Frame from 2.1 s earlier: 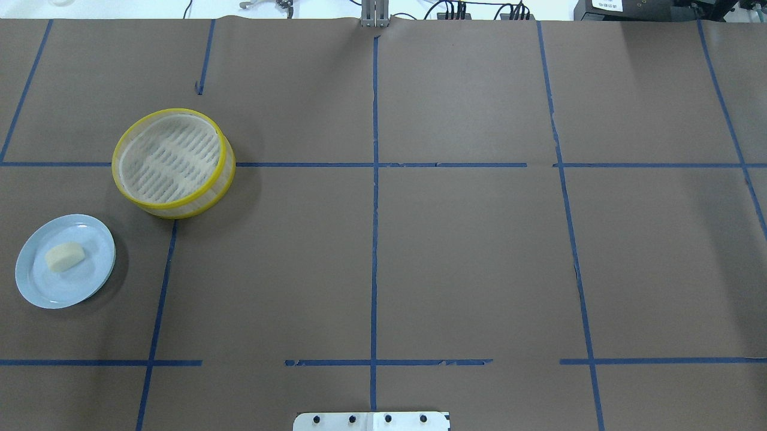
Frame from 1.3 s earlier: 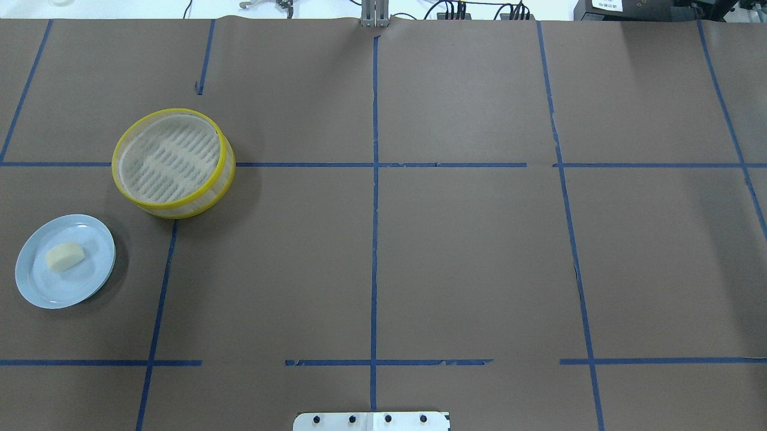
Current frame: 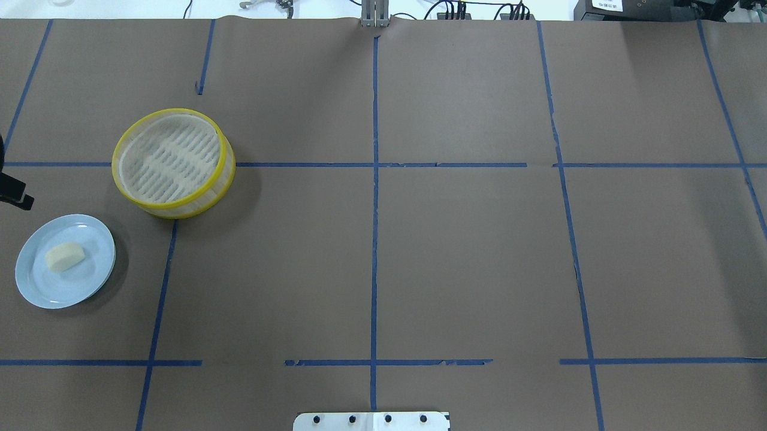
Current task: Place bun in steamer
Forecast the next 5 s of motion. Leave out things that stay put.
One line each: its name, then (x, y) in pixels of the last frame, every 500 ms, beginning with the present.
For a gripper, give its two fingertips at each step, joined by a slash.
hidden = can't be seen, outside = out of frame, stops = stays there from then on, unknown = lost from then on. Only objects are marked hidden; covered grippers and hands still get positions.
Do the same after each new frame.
white bun: (65, 256) (65, 256) (65, 256) (65, 256) (65, 256) (65, 256) (65, 256) (65, 256) (65, 256) (67, 254) (68, 240)
robot's left gripper: outside/(25, 203) (5, 236)/(55, 237) (19, 250)/(66, 251) (25, 247)/(72, 248) (30, 246)/(75, 248) (35, 252)/(79, 254) (39, 257)/(83, 260) (40, 258)/(82, 262) (58, 259)/(74, 260) (62, 258)/(72, 259) (67, 253)/(73, 253)

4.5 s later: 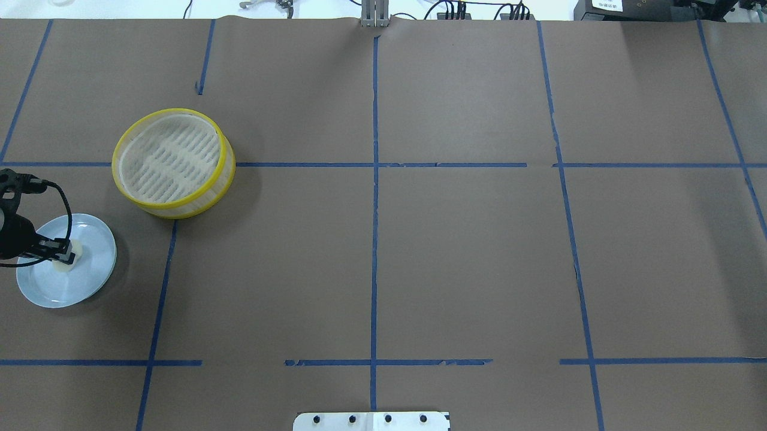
white bun: (67, 255) (68, 240) (71, 222) (103, 141) (132, 131) (157, 154) (163, 162) stops
robot's left gripper: (62, 258)/(72, 259) (68, 253)/(73, 254) (72, 207)/(77, 208) (101, 138)/(106, 138) (136, 137)/(142, 138) (155, 160)/(163, 161) (144, 160)/(178, 165) (138, 148)/(182, 155) (79, 110)/(127, 120) outside outside

